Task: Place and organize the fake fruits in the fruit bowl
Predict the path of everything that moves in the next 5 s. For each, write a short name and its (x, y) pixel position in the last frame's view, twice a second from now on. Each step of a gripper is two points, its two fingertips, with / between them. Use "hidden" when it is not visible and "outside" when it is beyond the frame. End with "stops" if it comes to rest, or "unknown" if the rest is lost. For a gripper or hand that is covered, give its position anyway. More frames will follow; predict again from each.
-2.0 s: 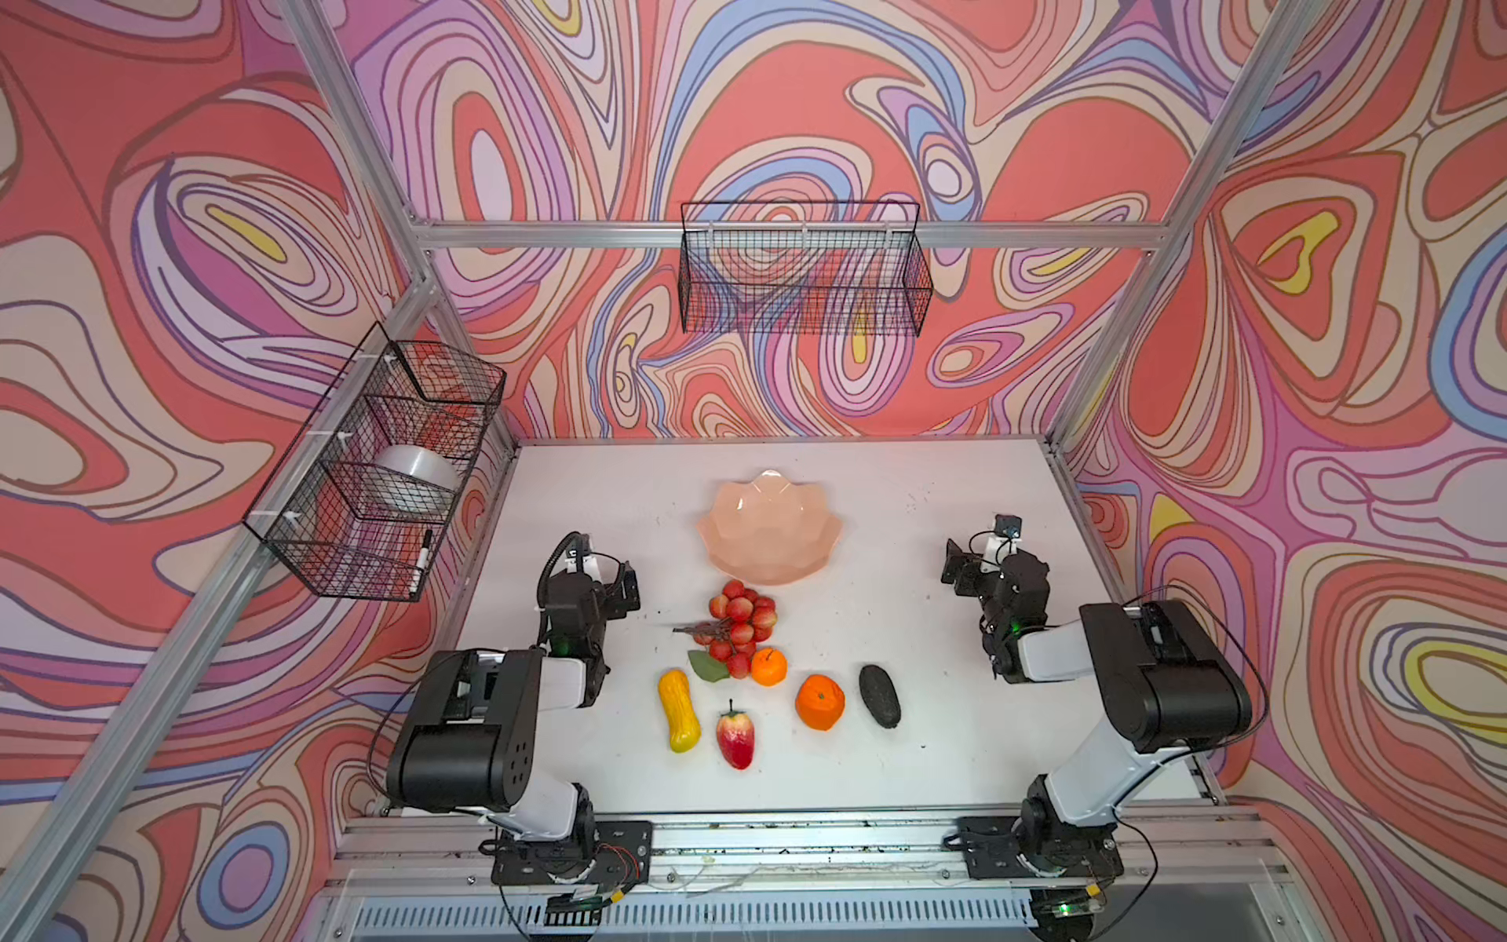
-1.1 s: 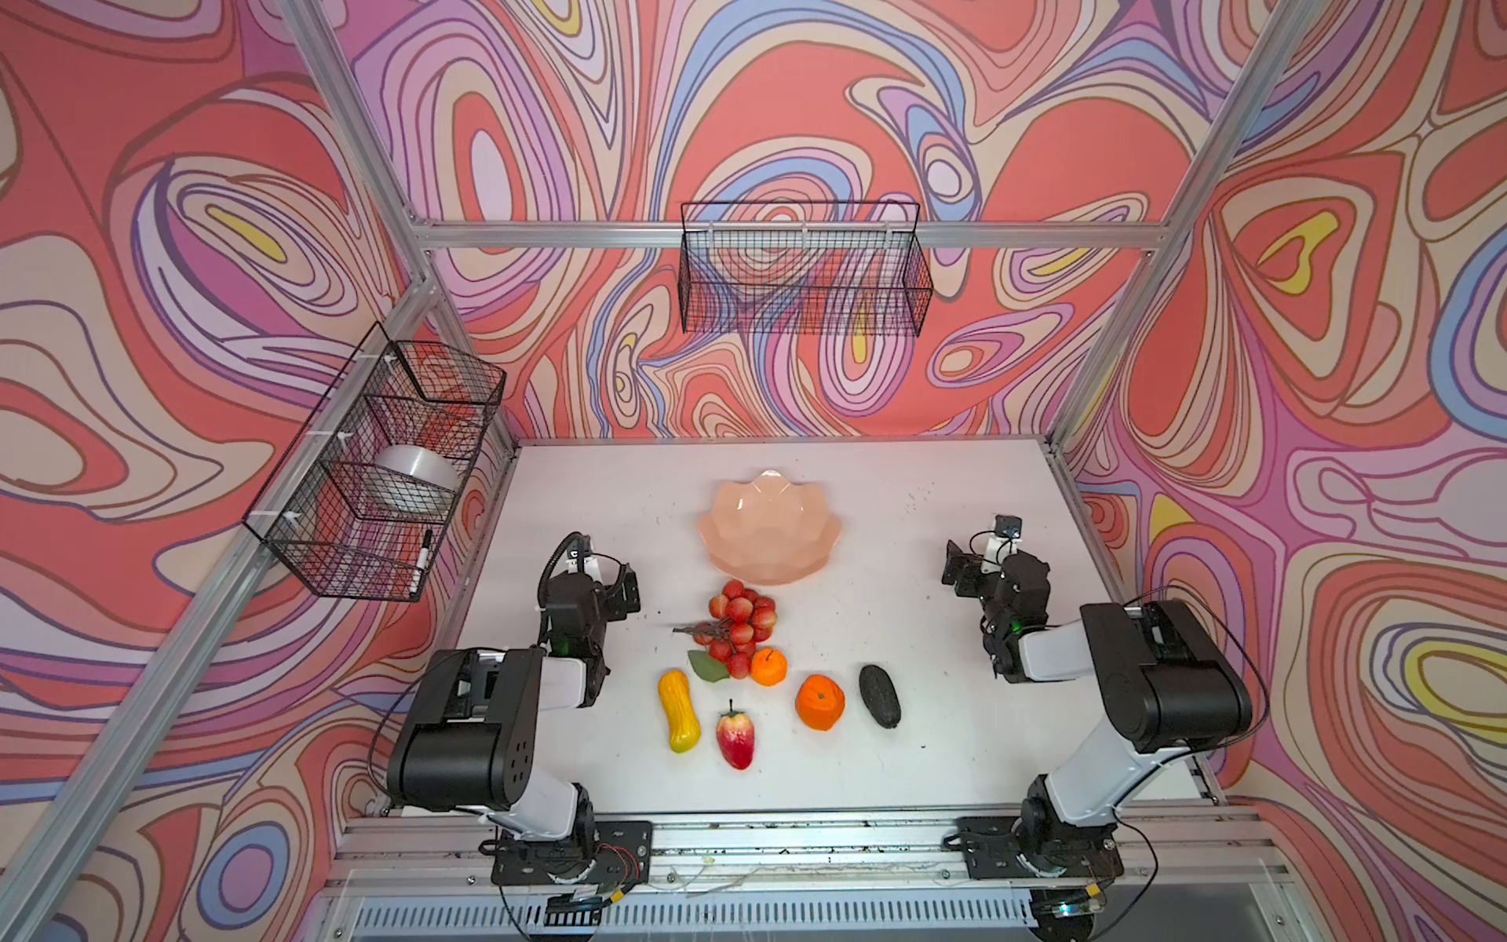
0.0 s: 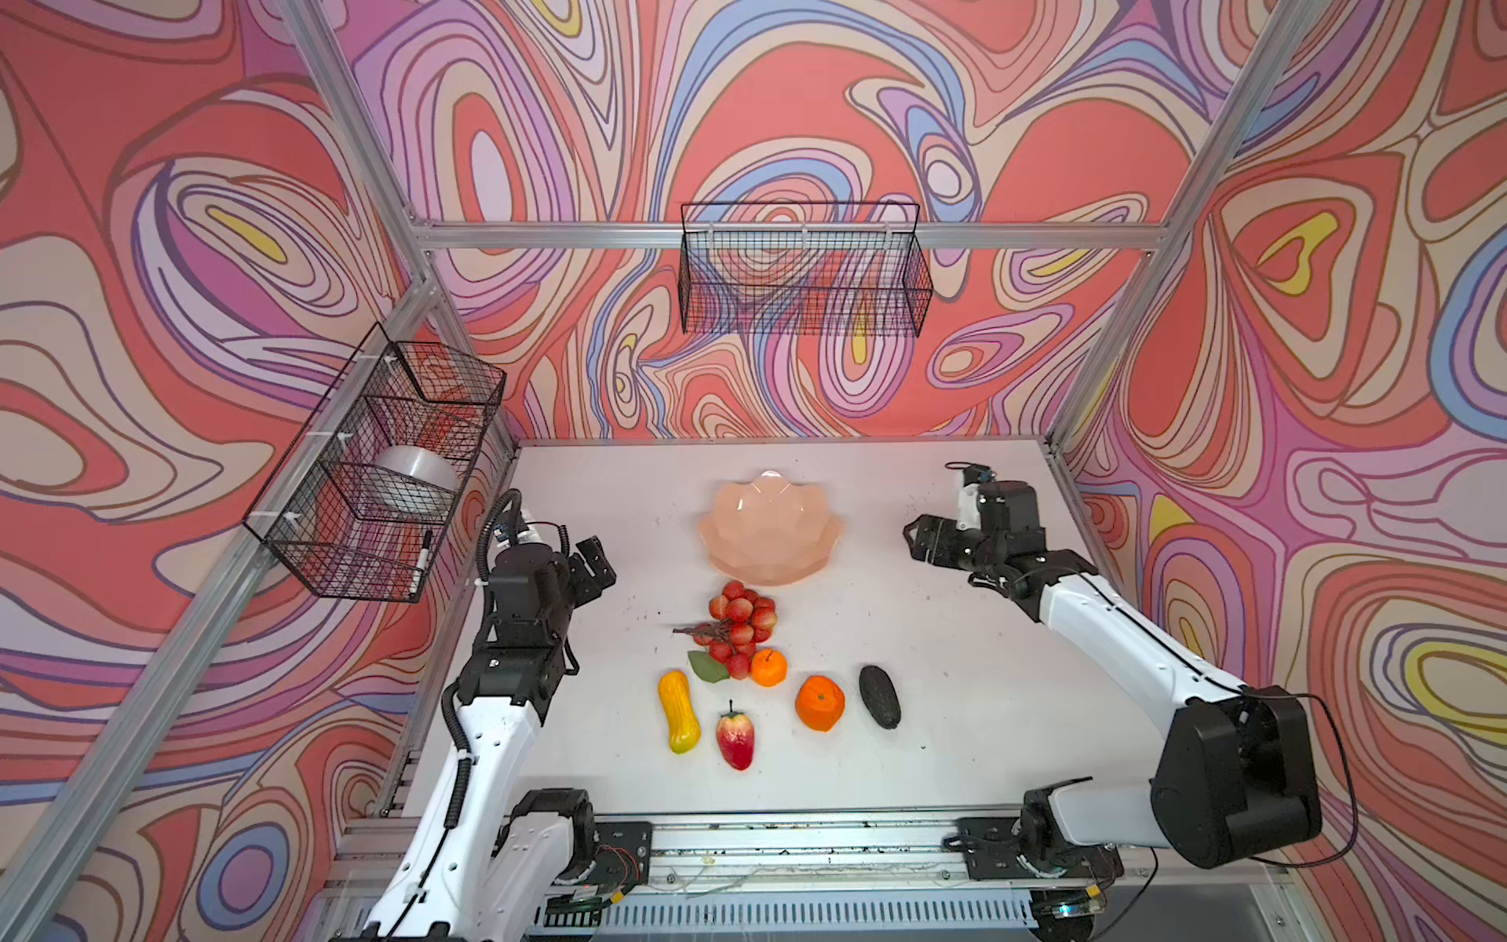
dark avocado: (878, 695) (878, 695) (883, 690) (836, 572) (771, 535) stops
yellow squash: (678, 709) (678, 709) (678, 709) (678, 709) (678, 709) (678, 709) (679, 708) (683, 702) (688, 683) (694, 674) (678, 667)
robot's left gripper: (540, 567)/(596, 541) (551, 569)/(606, 543) (559, 571)/(613, 545) (562, 576)/(615, 549) (558, 613)/(610, 583) (599, 661)/(637, 635) (655, 697)/(692, 679) (667, 696)/(682, 690) (655, 706)/(686, 695) (665, 698)/(709, 681) (677, 680)/(682, 678)
robot's right gripper: (903, 532)/(947, 539) (852, 665)/(897, 666) (859, 692)/(891, 695) (820, 561)/(846, 564) (748, 522)/(769, 521) (745, 527)/(778, 526) (787, 480)/(831, 483) (820, 522)/(865, 529) stops

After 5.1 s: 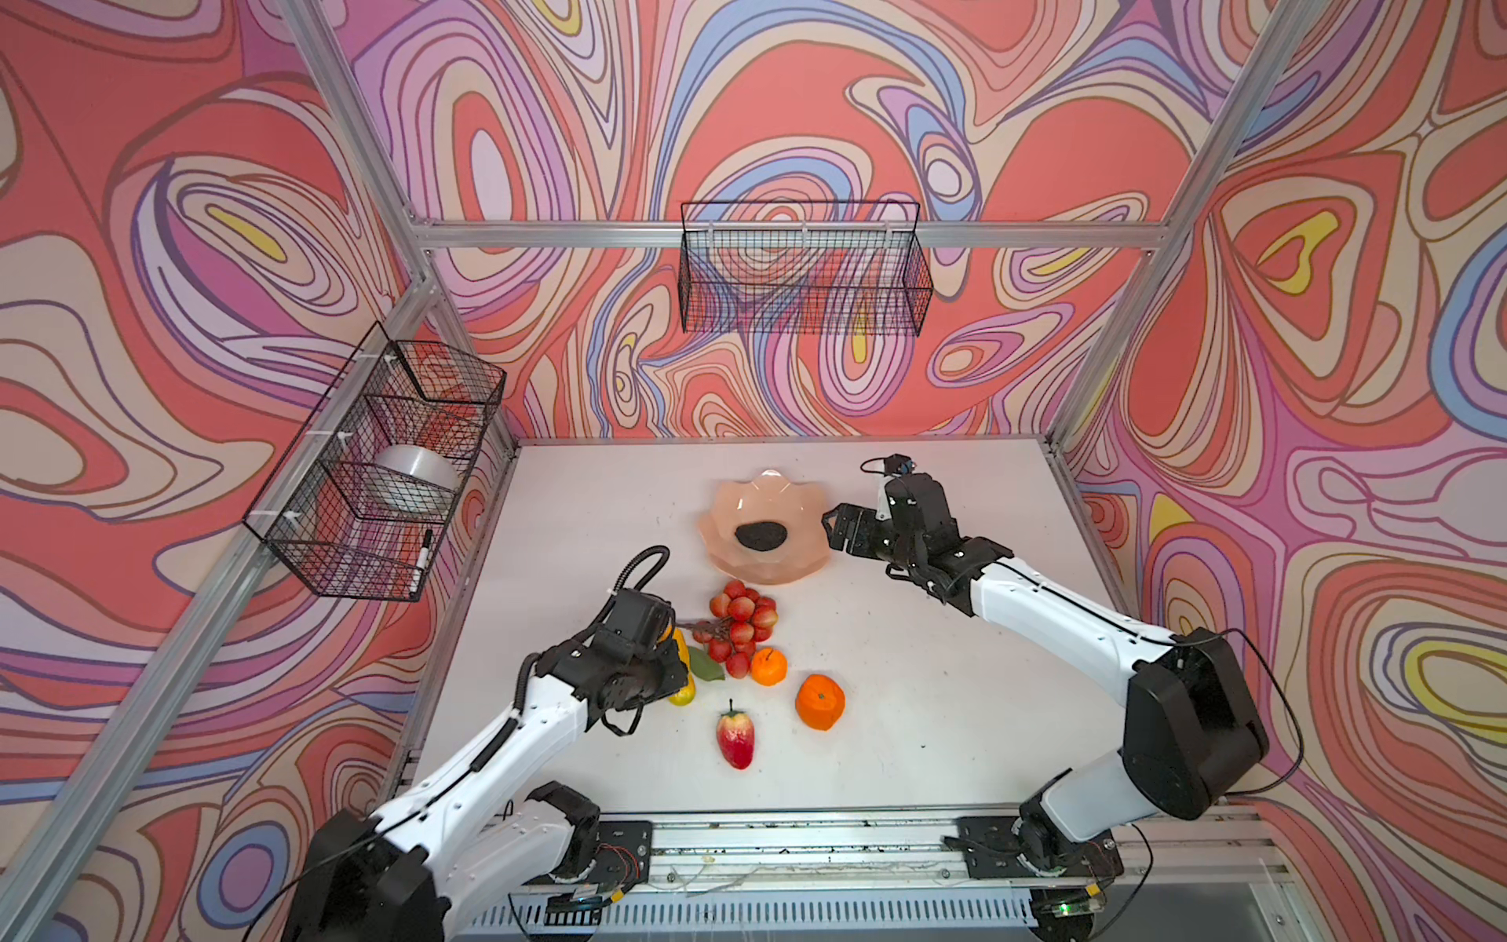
yellow squash: (676, 666) (719, 560) (778, 519) (798, 533) (794, 537) (794, 537) (794, 537) (794, 537) (794, 537) hidden hidden
large orange: (819, 702) (819, 702) (819, 702) (819, 702) (819, 702) (819, 702) (820, 702) (821, 685) (806, 569) (771, 546) (766, 552)
robot's left gripper: (669, 675)/(677, 672) (712, 549)/(724, 547) (793, 516)/(804, 515) (792, 540)/(811, 537) (786, 504)/(820, 498) (664, 528)/(721, 521) (604, 589)/(666, 573) (599, 605)/(662, 588) (599, 630)/(658, 609) (620, 669)/(671, 649) (662, 715)/(712, 702)
robot's right gripper: (824, 518)/(869, 526) (833, 529)/(879, 537) (865, 543)/(912, 555) (867, 552)/(914, 566) (856, 594)/(906, 600) (798, 691)/(850, 684) (792, 694)/(843, 687) (806, 686)/(842, 681) (791, 543)/(826, 540) (743, 544)/(771, 536) (742, 541)/(782, 531)

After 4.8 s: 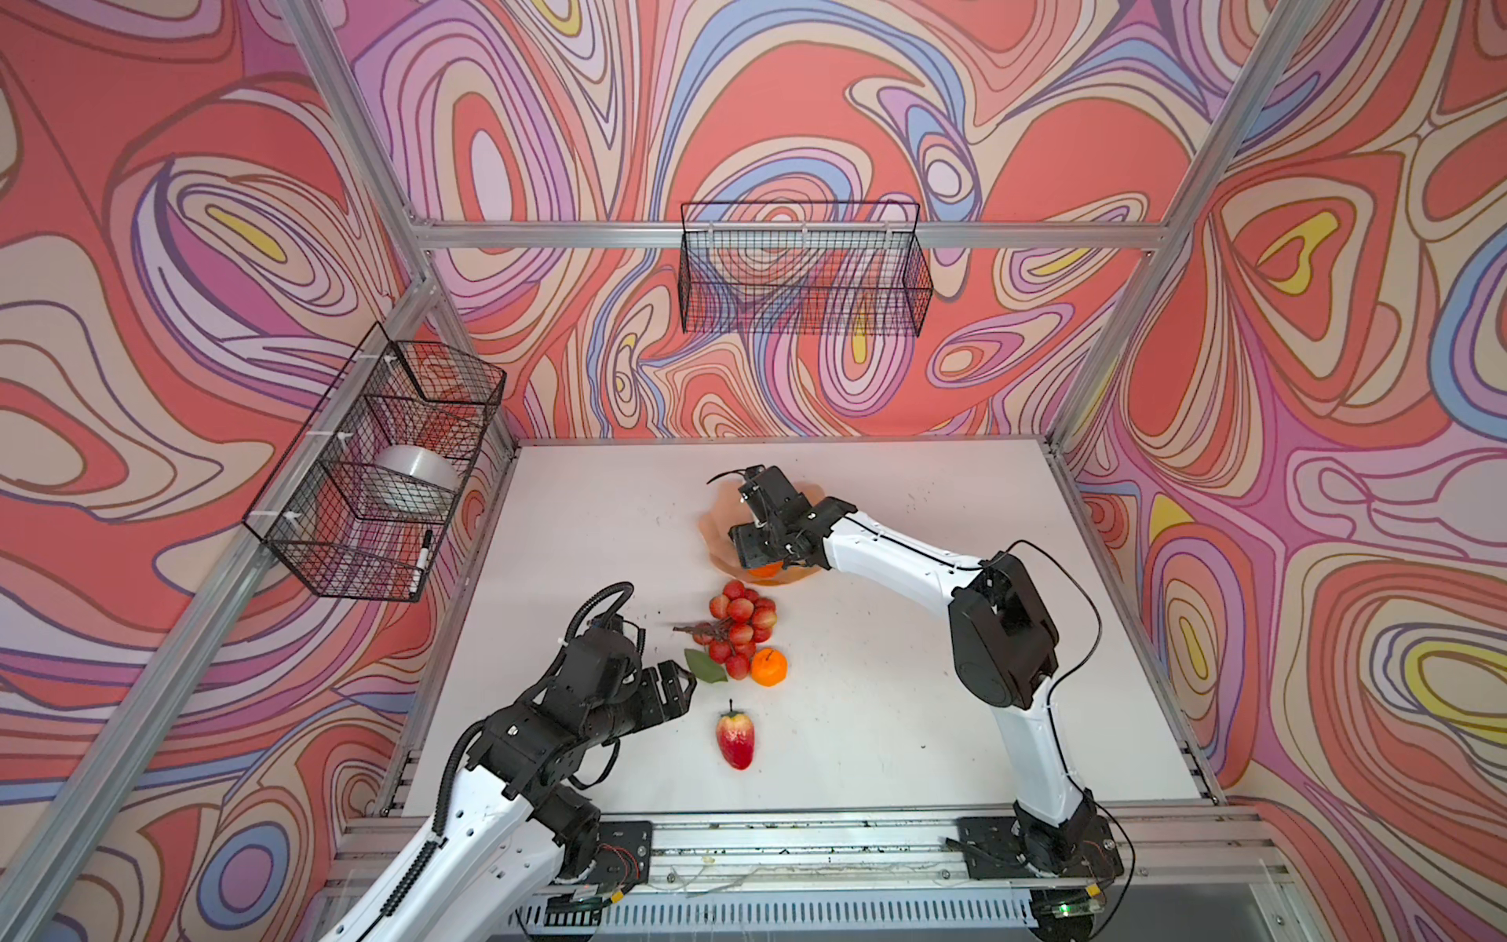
red-yellow apple: (735, 737) (735, 737) (739, 737) (733, 726) (710, 611) (731, 548) stops
robot's left gripper: (645, 699)/(693, 681) (683, 737)/(735, 731) (707, 742)/(758, 743) (723, 724)/(738, 724) (700, 596)/(721, 596) (721, 545)/(739, 544) (726, 544)/(751, 540) (693, 496)/(745, 487) (577, 573)/(642, 555) (576, 618)/(636, 592) (596, 617)/(653, 594)
robot's right gripper: (738, 546)/(773, 536) (769, 505)/(819, 497) (791, 532)/(840, 528) (792, 530)/(841, 528) (799, 542)/(848, 541) (821, 553)/(870, 555) (815, 567)/(862, 570) (766, 659)/(810, 648) (744, 666)/(788, 652) (763, 672)/(792, 663) (820, 591)/(852, 588)

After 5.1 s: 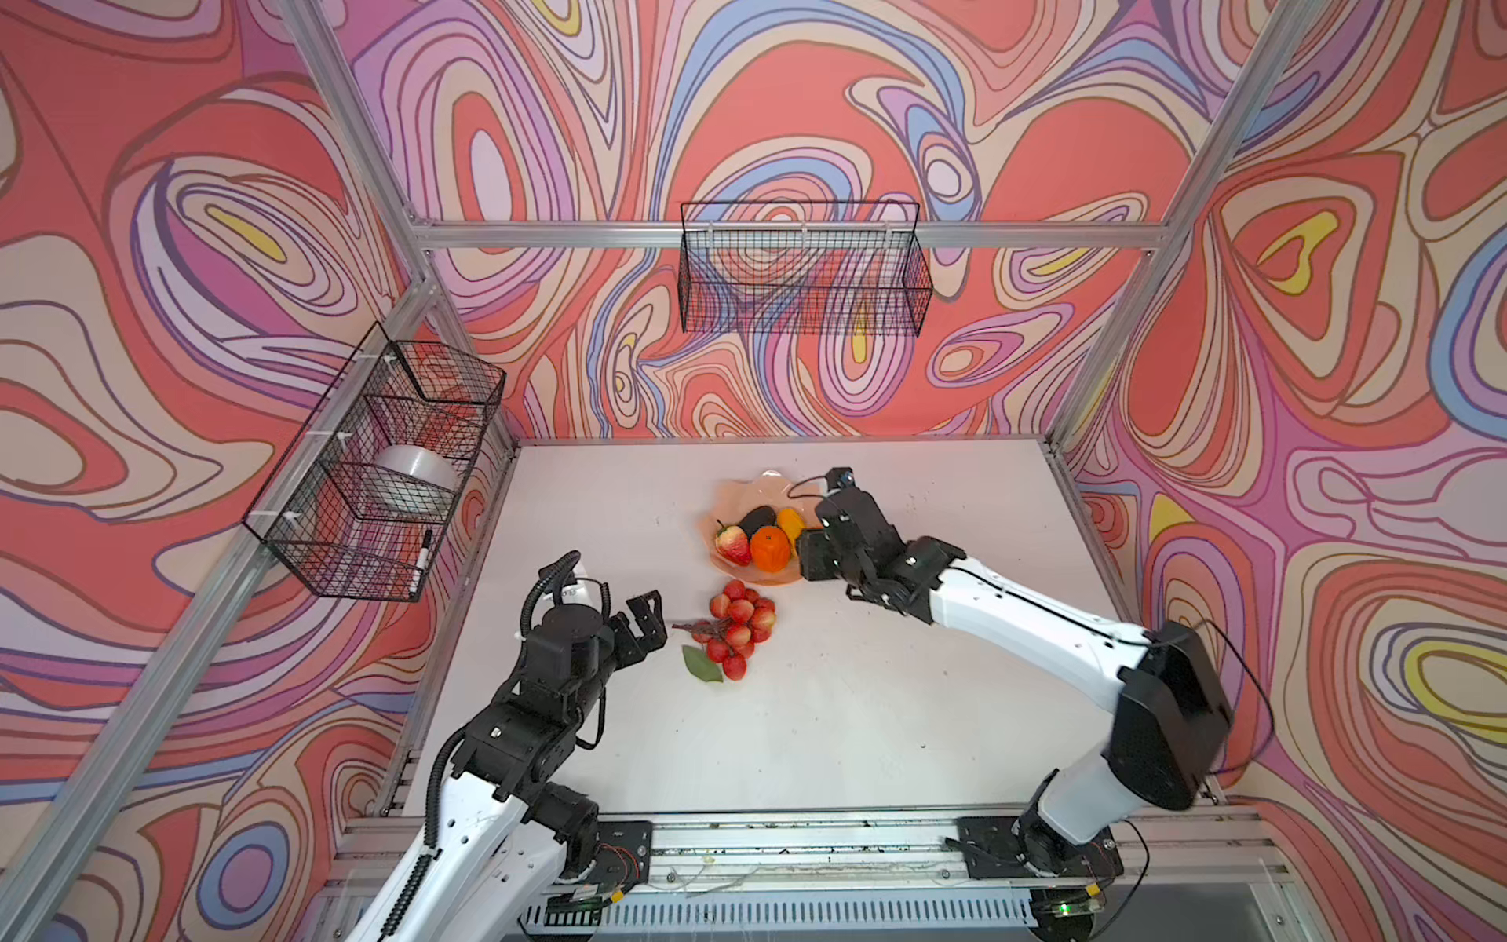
red grape bunch with leaf: (732, 631) (732, 631) (732, 631) (732, 631) (732, 631) (732, 631) (733, 632) (741, 634) (751, 628) (775, 578) (777, 549)
robot's left gripper: (599, 618)/(656, 595) (603, 620)/(659, 599) (607, 621)/(663, 601) (605, 621)/(662, 601) (584, 640)/(642, 619) (583, 659)/(638, 640) (580, 665)/(634, 645) (580, 665)/(634, 645) (611, 640)/(665, 633) (689, 582)/(732, 595) (703, 563)/(746, 576)
robot's right gripper: (797, 542)/(828, 539) (776, 488)/(804, 482) (793, 502)/(821, 497) (792, 515)/(827, 510) (735, 555)/(762, 532) (687, 651)/(703, 621) (674, 643)/(690, 614) (682, 635)/(682, 635) (702, 606)/(703, 606) (759, 505)/(759, 505) (758, 503)/(758, 503)

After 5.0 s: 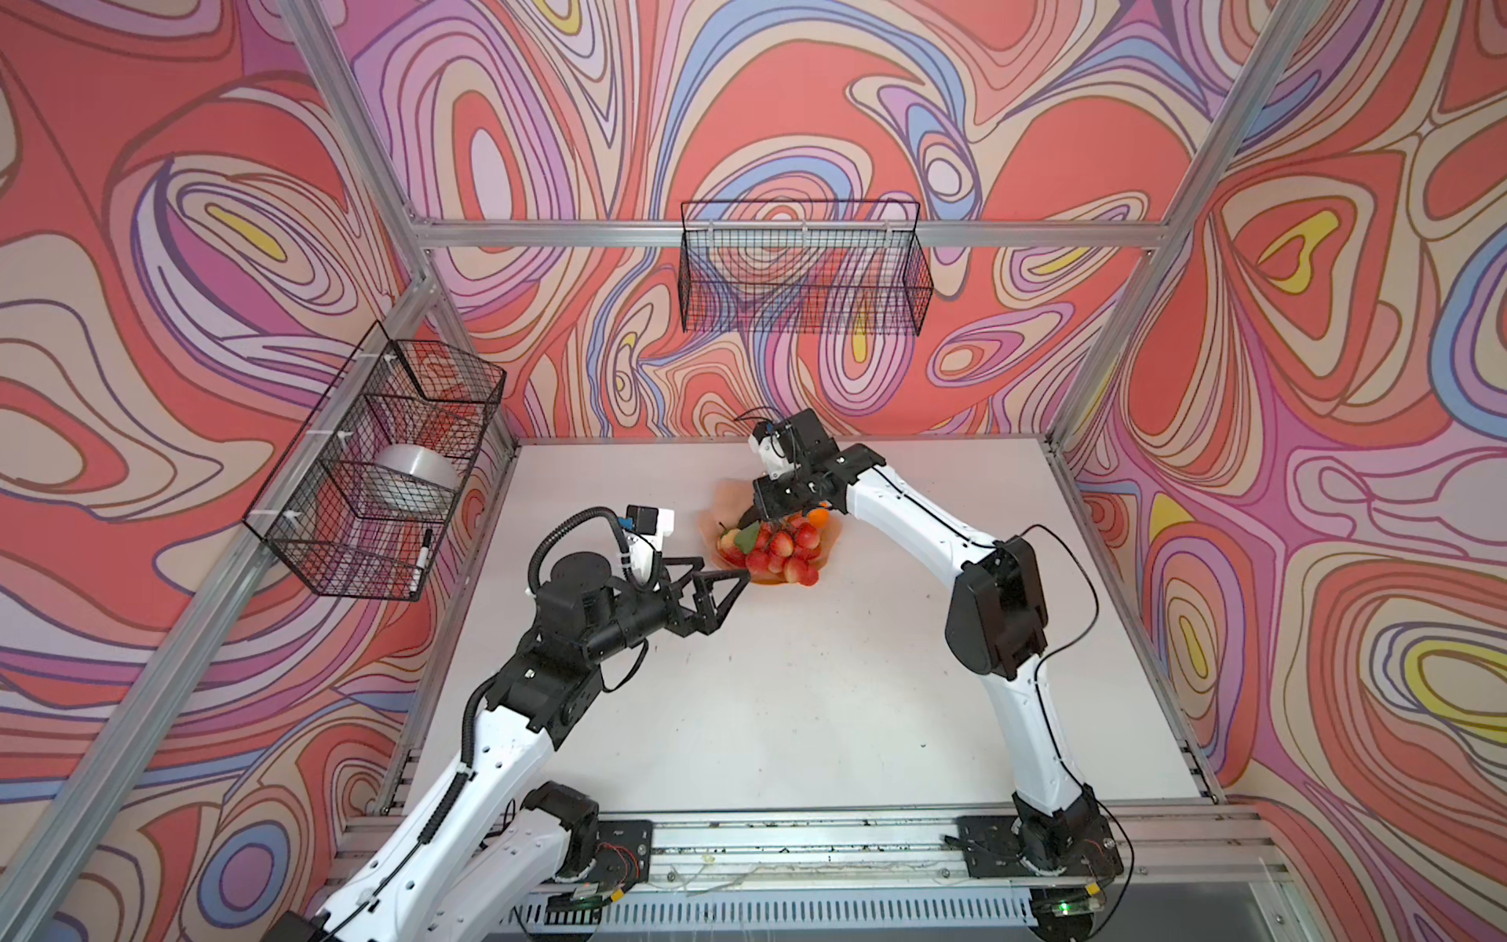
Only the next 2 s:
robot's left gripper: (704, 563)/(746, 576) (689, 556)/(736, 564) (656, 544)/(711, 546) (562, 595)/(623, 584) (565, 589)/(622, 580)
robot's right gripper: (757, 502)/(758, 502) (744, 488)/(763, 483) (783, 465)/(829, 455) (957, 541)/(1013, 551) (969, 552)/(1022, 562)

